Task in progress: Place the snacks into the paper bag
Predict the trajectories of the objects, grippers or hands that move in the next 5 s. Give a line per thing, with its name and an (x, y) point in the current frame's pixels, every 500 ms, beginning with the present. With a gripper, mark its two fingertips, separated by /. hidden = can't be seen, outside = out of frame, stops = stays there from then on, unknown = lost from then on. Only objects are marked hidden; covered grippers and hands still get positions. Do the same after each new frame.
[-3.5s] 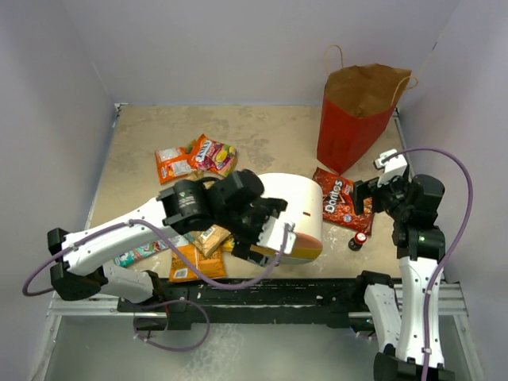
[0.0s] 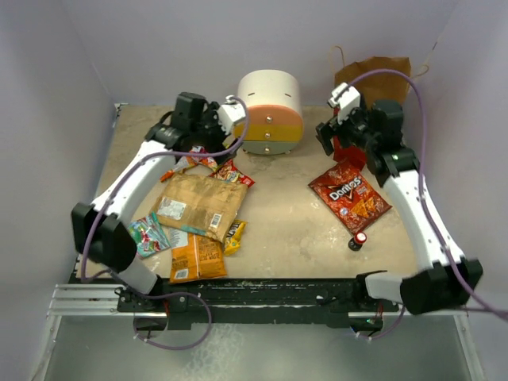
red Doritos bag: (349, 196) (349, 196) (349, 196) (349, 196) (349, 196) (349, 196) (349, 195) (347, 193) (317, 182) (290, 184) (281, 186)
robot's left gripper: (220, 131)/(235, 154) (194, 171)/(208, 192) (187, 175)/(203, 194) (188, 173)/(204, 192) (213, 169)/(225, 192) (215, 171)/(227, 194) (217, 173)/(229, 196) (218, 169)/(230, 192) (240, 149)/(248, 176) (266, 150)/(267, 178) (282, 145)/(278, 172)
robot's right gripper: (317, 135)/(341, 115) (329, 169)/(351, 148) (346, 131)/(374, 112) (351, 133)/(375, 114) (352, 188)/(371, 175) (365, 198)/(383, 189) (368, 199)/(380, 193) (370, 195)/(370, 195) (339, 179)/(339, 179) (309, 180)/(309, 180) (298, 182)/(298, 182)

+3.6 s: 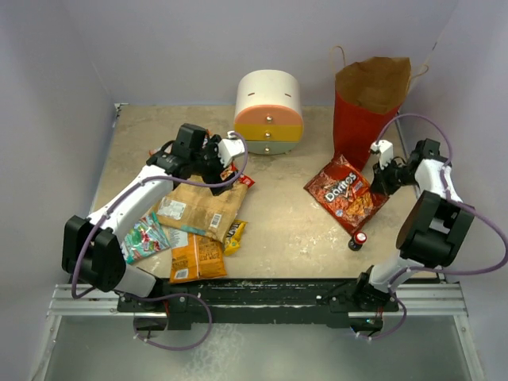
red Doritos bag: (346, 193) (307, 179) (284, 186) (281, 187) (279, 188) (269, 175) (253, 158) (239, 144) (237, 138) (237, 128) (242, 101)
red paper bag: (368, 110) (368, 110) (368, 110) (368, 110) (368, 110) (368, 110) (368, 110) (368, 110) (369, 112) (367, 128) (333, 151)
robot's left gripper: (221, 163)/(233, 187) (250, 150)/(255, 178) (270, 146)/(269, 175) (282, 151)/(278, 175) (280, 170)/(278, 175) (271, 159)/(271, 159) (241, 127)/(241, 127) (237, 129)/(237, 129) (234, 124)/(234, 124) (232, 112)/(232, 112) (230, 85)/(230, 85)
robot's right gripper: (368, 189)/(369, 189) (327, 178)/(327, 177) (305, 181)/(305, 181) (298, 180)/(298, 180) (299, 177)/(299, 177) (302, 171)/(312, 150) (338, 120)/(361, 100) (353, 113)/(373, 93) (354, 127)/(364, 116) (351, 134)/(351, 134) (307, 165)/(307, 164)

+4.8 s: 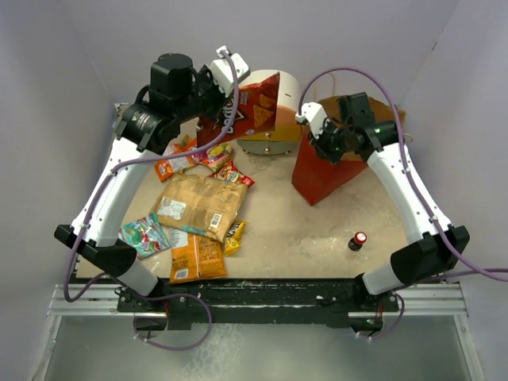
red Doritos bag: (239, 110) (248, 83) (273, 89) (296, 92) (313, 102) (321, 109) (319, 126) (318, 133) (315, 143) (311, 152) (309, 158)
red paper bag: (341, 148) (318, 157) (313, 161) (309, 163) (309, 164) (310, 163) (311, 163) (314, 163) (310, 162) stops
robot's left gripper: (232, 94)/(232, 94) (243, 68)/(243, 68) (264, 64)/(264, 64) (289, 65)/(289, 65) (316, 79)/(316, 79) (328, 90)/(328, 90) (328, 110)/(328, 110) (324, 117)/(324, 117) (315, 129)/(315, 129) (309, 147)/(309, 147) (309, 143)/(315, 147)
robot's right gripper: (318, 155)/(318, 155) (290, 170)/(290, 169) (282, 174)/(291, 157) (315, 160)/(331, 142) (330, 140)/(346, 128) (340, 120)/(353, 114) (340, 118)/(351, 113) (341, 125)/(350, 121) (342, 124)/(352, 119) stops

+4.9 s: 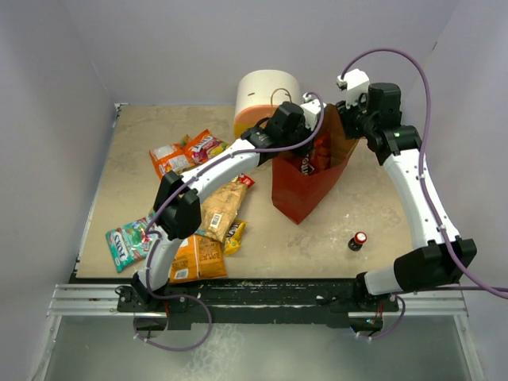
large tan snack pouch: (200, 206) (200, 206) (200, 206) (200, 206) (200, 206) (202, 206) (200, 203) (197, 184) (199, 161) (209, 164) (211, 170)
robot's left gripper: (310, 145)/(313, 148) (309, 128)/(319, 138) (256, 116)/(271, 139) (155, 157)/(175, 166) (153, 188)/(168, 191) (164, 194)/(173, 194) (171, 192)/(173, 192) (176, 173)/(176, 173) (181, 148)/(181, 148) (189, 145)/(189, 145) (194, 150)/(194, 150)
robot's right gripper: (343, 124)/(353, 119) (344, 126)/(360, 118) (337, 127)/(356, 115) (329, 134)/(348, 117) (328, 142)/(348, 124) (326, 144)/(345, 127) (302, 143)/(317, 123) (264, 147)/(273, 123) (240, 153)/(247, 127) (238, 154)/(243, 126) (239, 175)/(237, 148)

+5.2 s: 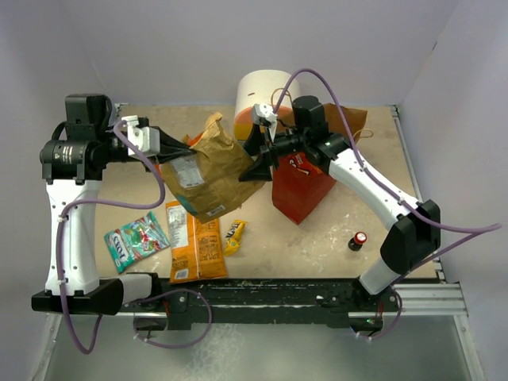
large tan snack pouch: (211, 171) (218, 165) (235, 140) (260, 117) (314, 110) (315, 124) (316, 128) (322, 126) (322, 128) (321, 137) (319, 147)
robot's left gripper: (196, 149)/(196, 149) (196, 143)/(196, 143) (193, 122)/(196, 148) (192, 109)/(198, 144) (195, 107)/(201, 138) (250, 113)/(253, 143) (303, 129)/(303, 157) (313, 135)/(313, 145) (318, 138)/(318, 138) (318, 143)/(318, 143) (314, 151)/(315, 151)
robot's right gripper: (238, 178)/(235, 159) (239, 165)/(239, 164) (261, 131)/(261, 129) (309, 110)/(309, 107) (352, 95)/(353, 93) (348, 103)/(347, 101) (346, 108)/(345, 105) (341, 101)/(341, 99) (336, 99)/(335, 97) (332, 107)/(331, 105) (329, 123)/(328, 121)

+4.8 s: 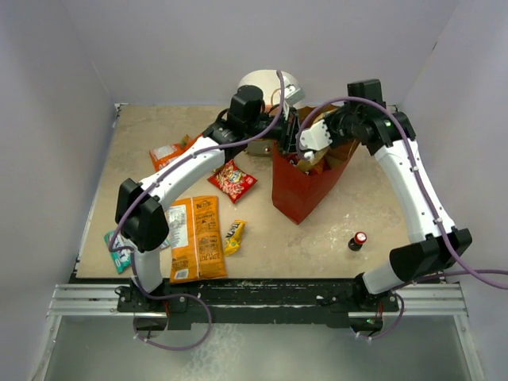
large tan snack pouch: (319, 144) (318, 151) (317, 155) (318, 159) (317, 160) (316, 160) (315, 162) (316, 164) (320, 166) (316, 159) (312, 155)
robot's left gripper: (316, 148)/(317, 148) (312, 153)/(313, 153) (310, 152)/(311, 155) (308, 148)/(312, 153) (305, 137)/(310, 145) (299, 134)/(309, 146) (300, 152)/(304, 157) (305, 160)/(306, 160) (312, 173)/(312, 173) (311, 165)/(312, 171) (254, 121)/(260, 137)
robot's right gripper: (332, 117)/(331, 115) (327, 127)/(326, 125) (328, 134)/(326, 128) (328, 136)/(325, 127) (324, 136)/(322, 126) (327, 128)/(329, 117) (334, 133)/(337, 121) (332, 133)/(336, 121) (336, 118)/(344, 108) (342, 117)/(358, 103) (342, 119)/(371, 99)

